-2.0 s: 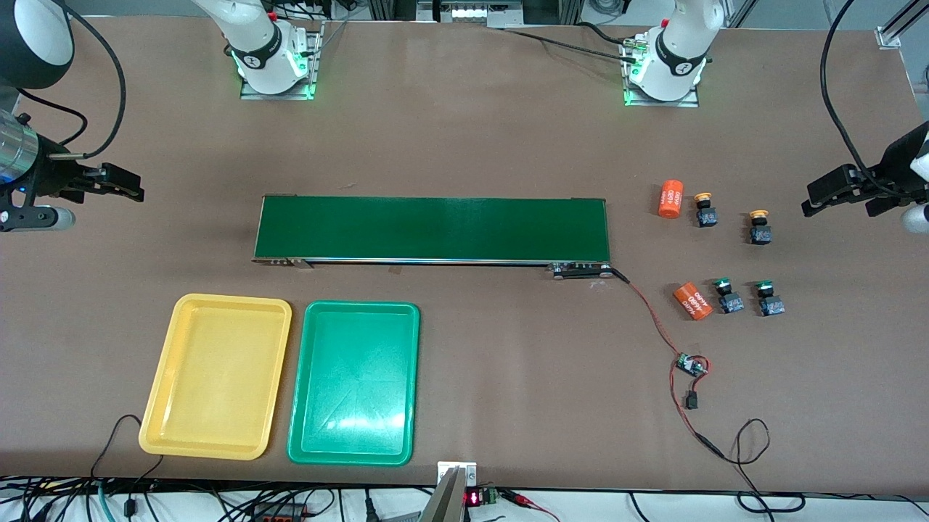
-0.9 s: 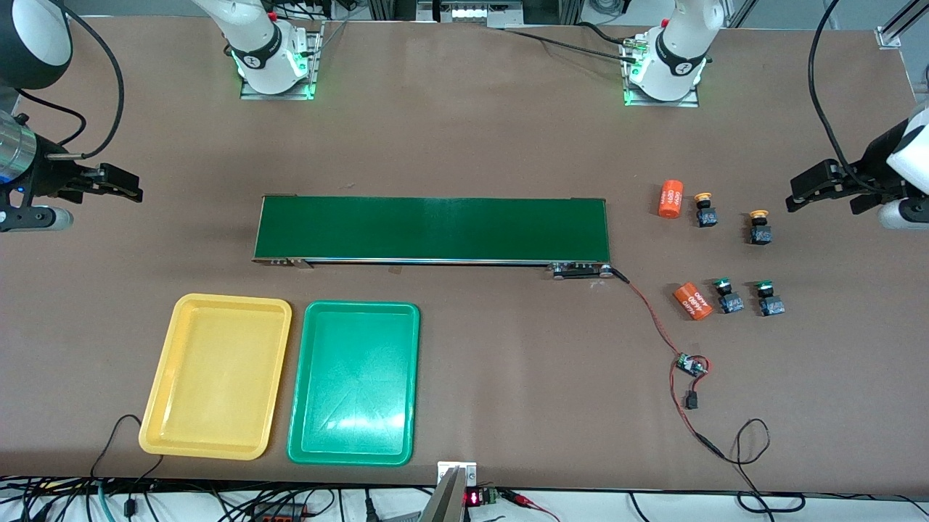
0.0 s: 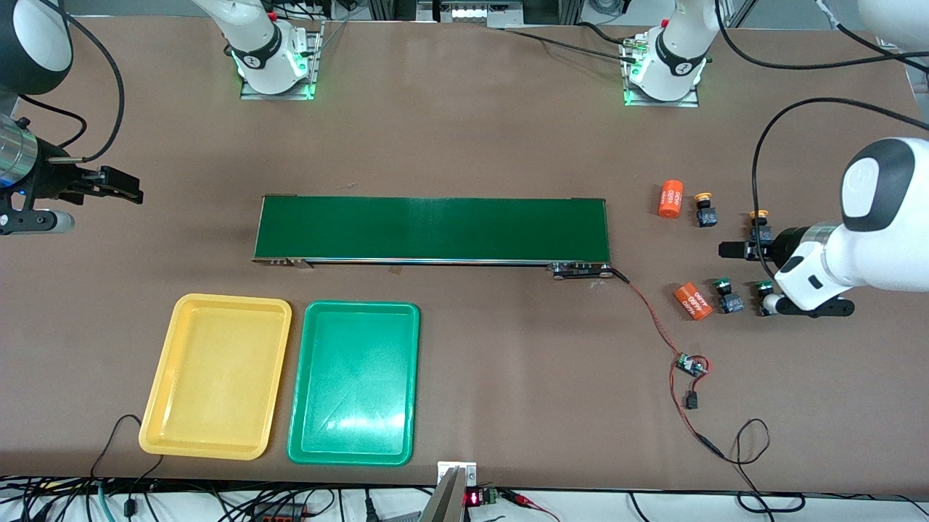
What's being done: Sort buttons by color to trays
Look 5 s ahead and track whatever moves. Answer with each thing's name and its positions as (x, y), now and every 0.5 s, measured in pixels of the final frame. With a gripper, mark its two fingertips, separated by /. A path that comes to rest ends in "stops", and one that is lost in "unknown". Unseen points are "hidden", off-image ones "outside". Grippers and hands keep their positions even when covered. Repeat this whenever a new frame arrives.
orange cylinder: (692, 300) (692, 300) (692, 300) (692, 300) (692, 300) (692, 301) (674, 281) hidden hidden (579, 209) (576, 223)
robot's left gripper: (721, 250)/(765, 252) (705, 276)/(745, 268) (693, 295)/(731, 284) (686, 311)/(722, 300) (677, 308)/(710, 297) (683, 305)/(702, 299) (675, 291)/(695, 287) (621, 236)/(643, 243) (608, 210)/(619, 228) (583, 199)/(586, 220) (578, 210)/(578, 230)
robot's right gripper: (85, 199)/(139, 199) (85, 200)/(140, 199) (91, 203)/(145, 201) (94, 207)/(148, 204) (96, 207)/(150, 204) (96, 207)/(150, 204) (96, 207)/(150, 205) (98, 210)/(151, 208) stops

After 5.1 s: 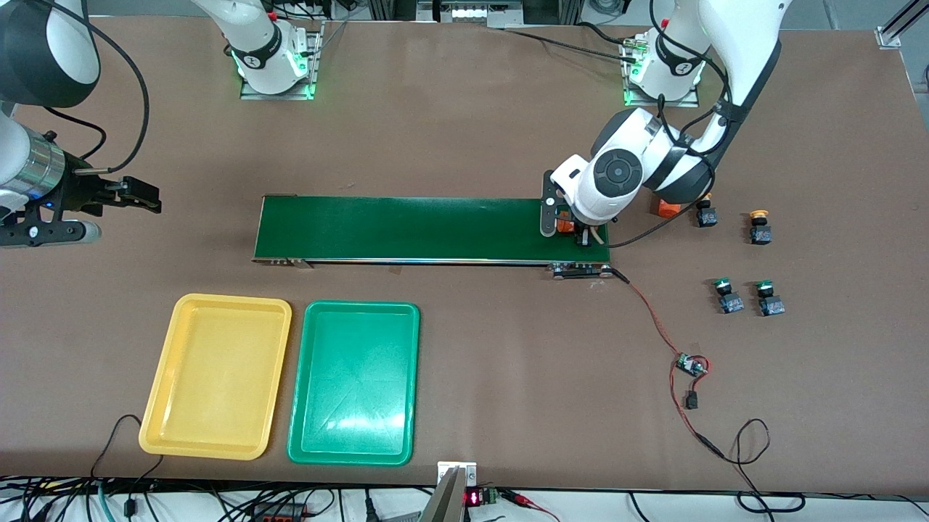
orange cylinder: (575, 226) (571, 225) (561, 223) (551, 222) (542, 222) (533, 222) (524, 222) (515, 223) (507, 223) (498, 223) (489, 223)
green push button: (727, 296) (727, 296) (727, 296) (727, 296) (727, 296) (727, 296) (727, 296) (726, 296) (703, 275) (685, 262) hidden
robot's left gripper: (576, 212)/(576, 232) (577, 209)/(577, 243) (660, 234)/(675, 275) (697, 250)/(733, 274) (693, 261)/(733, 267) (719, 294)/(757, 290) (712, 306)/(748, 302) (717, 306)/(733, 305) (705, 290)/(722, 291) (643, 255)/(661, 257) (589, 229)/(606, 232)

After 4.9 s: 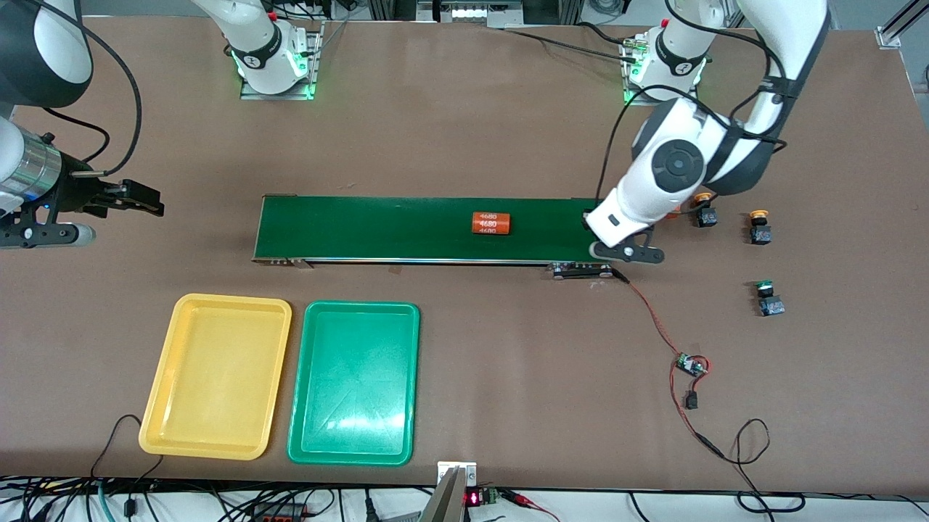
orange cylinder: (491, 223) (482, 223) (473, 223) (465, 223) (456, 223) (447, 223) (439, 222) (430, 222) (421, 222) (413, 222) (404, 222)
green push button: hidden hidden hidden (568, 232) (561, 232) (553, 232) (544, 232) (535, 232) (527, 232) (519, 232) (510, 232)
robot's left gripper: (596, 232)/(613, 234) (577, 232)/(594, 235) (568, 239)/(584, 242) (570, 245)/(610, 251) (676, 275)/(714, 267) (721, 276)/(756, 266) (756, 282)/(792, 275) (760, 299)/(794, 291) (752, 300)/(785, 293) (755, 307)/(788, 301) (761, 310)/(780, 307)
robot's right gripper: (108, 213)/(160, 211) (111, 211)/(162, 210) (114, 210)/(165, 208) (114, 209)/(165, 208) (114, 209)/(165, 208) (114, 209)/(165, 208) (111, 197)/(162, 196) (105, 171)/(156, 169) (135, 131)/(185, 129) (221, 134)/(270, 138) (255, 160)/(301, 161)

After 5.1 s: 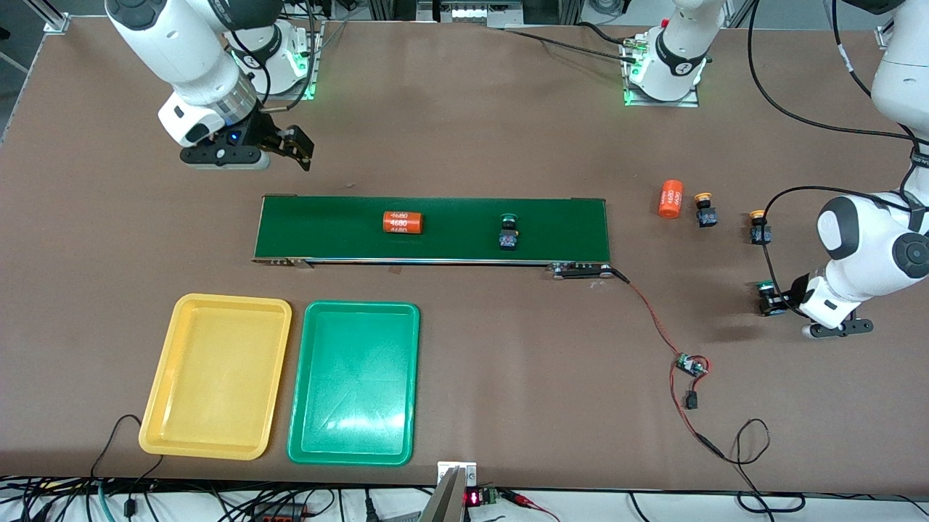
orange cylinder: (402, 222) (393, 222) (384, 222) (376, 222) (367, 222) (359, 222) (350, 222) (341, 220) (332, 220) (324, 220) (315, 220)
green push button: (508, 232) (499, 232) (490, 232) (482, 232) (473, 232) (464, 232) (456, 232) (447, 232) (438, 232) (430, 231) (421, 231)
green push button: (769, 299) (777, 295) (730, 271) (665, 244) hidden hidden hidden (555, 229) (546, 229) (537, 229) (528, 229)
robot's left gripper: (762, 310)/(778, 308) (768, 306)/(785, 308) (719, 280)/(737, 285) (636, 246)/(654, 252) (574, 227)/(590, 232) (560, 234)/(577, 238) (553, 236)/(572, 240) (567, 243)/(607, 250) (663, 262)/(703, 267) (692, 250)/(730, 253) (702, 232)/(737, 234)
robot's right gripper: (260, 167)/(304, 167) (294, 180)/(337, 177) (317, 175)/(360, 174) (340, 175)/(383, 177) (349, 178)/(392, 180) (352, 181)/(395, 184) (376, 182)/(418, 185) (387, 185)/(429, 189) (388, 200)/(428, 204) (395, 207)/(434, 210) (396, 218)/(435, 220)

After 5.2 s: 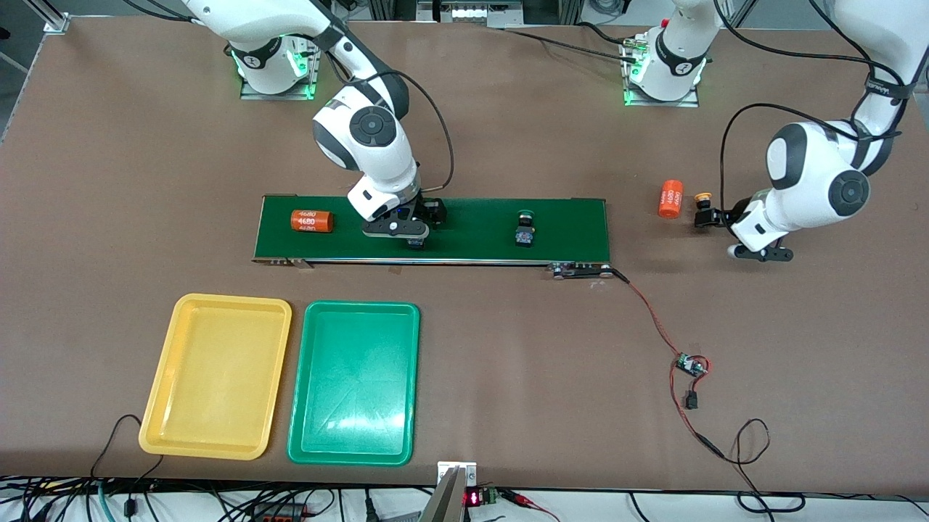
orange cylinder: (311, 220) (303, 220) (294, 220) hidden hidden hidden hidden hidden (218, 225) stops
green push button: (417, 231) (409, 230) hidden hidden hidden hidden hidden hidden (337, 337) stops
green push button: (524, 229) (516, 229) (507, 228) (499, 228) (490, 228) (482, 228) (473, 228) (465, 228) (456, 228) (447, 228) (439, 228)
yellow push button: (705, 210) (705, 210) (705, 210) (681, 210) (641, 209) (601, 208) (585, 214) (574, 221) (563, 228) (557, 228) (549, 228)
robot's left gripper: (697, 224)/(732, 226) (691, 216)/(725, 218) (686, 214)/(716, 215) (695, 219)/(710, 220) (671, 230)/(687, 234) (593, 209)/(609, 215) (572, 214)/(589, 219) (561, 223)/(576, 228) (554, 233)/(585, 243) (611, 238)/(650, 248) (666, 234)/(702, 245)
robot's right gripper: (395, 224)/(433, 226) (397, 235)/(422, 236) (395, 245)/(413, 246) (354, 275)/(373, 276) (320, 302)/(339, 301) (326, 327)/(344, 327) (329, 340)/(346, 340) (325, 339)/(354, 339) (317, 335)/(357, 334) (319, 301)/(361, 302) (353, 257)/(396, 263)

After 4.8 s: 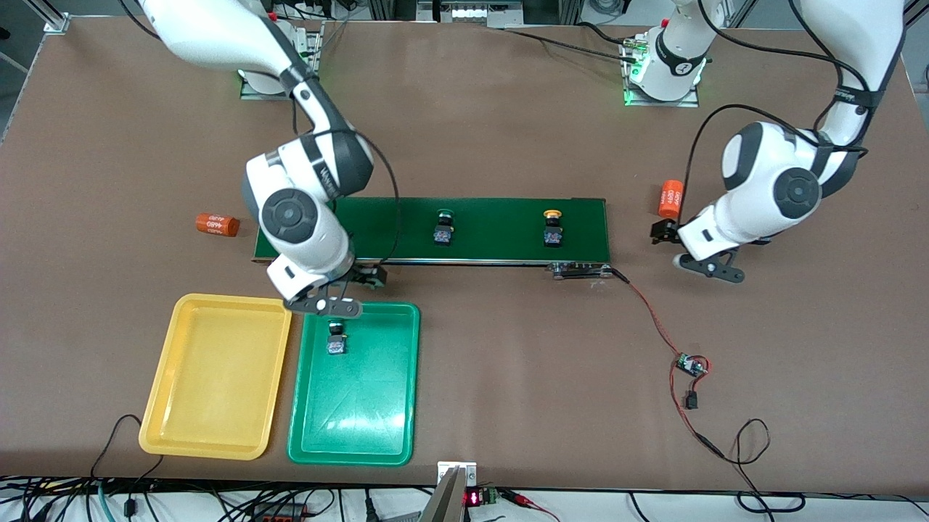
orange cylinder: (671, 199) (671, 199) (671, 199) (671, 199) (671, 199) (671, 199) (671, 200) (659, 214) (639, 228) (603, 213) (591, 207)
green push button: (443, 228) (435, 228) (427, 228) (418, 228) (410, 226) (402, 226) (393, 231) hidden hidden hidden hidden
yellow push button: (553, 228) (544, 228) (536, 228) (528, 228) (519, 228) (510, 228) (502, 228) (493, 227) (485, 226) (476, 226) (470, 226)
robot's left gripper: (652, 241)/(690, 252) (662, 223)/(698, 234) (664, 202)/(699, 213) (657, 201)/(692, 212) (657, 199)/(689, 209) (656, 197)/(687, 207) (660, 200)/(678, 205) (663, 220)/(681, 227) (633, 223)/(649, 237) (600, 206)/(612, 223) (587, 204)/(592, 224)
robot's right gripper: (328, 280)/(371, 285) (373, 235)/(417, 241) (378, 227)/(420, 232) (384, 224)/(424, 229) (385, 224)/(424, 227) (381, 228)/(417, 231) (380, 240)/(402, 242) (376, 245)/(393, 246) (366, 257)/(384, 259) (355, 270)/(373, 270) (348, 292)/(367, 292)

